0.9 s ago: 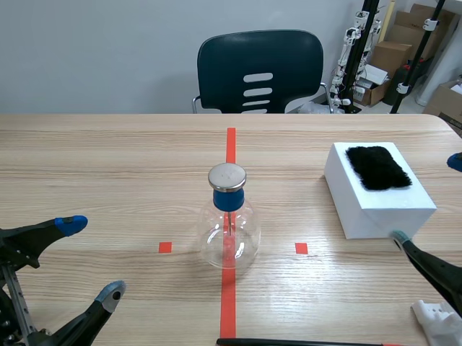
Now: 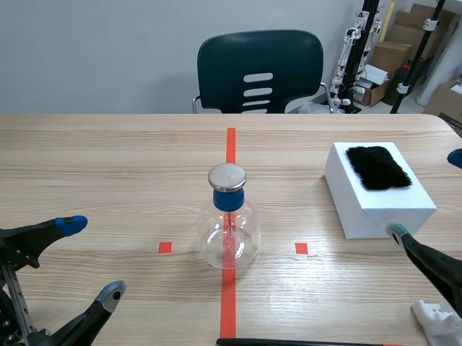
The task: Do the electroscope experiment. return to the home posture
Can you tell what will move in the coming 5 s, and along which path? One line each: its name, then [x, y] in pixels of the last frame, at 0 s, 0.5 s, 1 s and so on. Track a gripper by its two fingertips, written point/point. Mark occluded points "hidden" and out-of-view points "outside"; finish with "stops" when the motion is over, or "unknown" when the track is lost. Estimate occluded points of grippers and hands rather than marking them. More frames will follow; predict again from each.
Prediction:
left gripper: [86, 221]/[122, 285] [82, 218]/[119, 280] [47, 190]/[89, 249] [59, 178]/[108, 246] [70, 166]/[128, 243] [76, 161]/[136, 242] [76, 170]/[135, 252] [76, 174]/[135, 256] stops
right gripper: [448, 158]/[388, 227] [438, 185]/[373, 265] [416, 178]/[345, 272] [415, 193]/[342, 288] [414, 207]/[340, 303] [413, 218]/[339, 315] stops

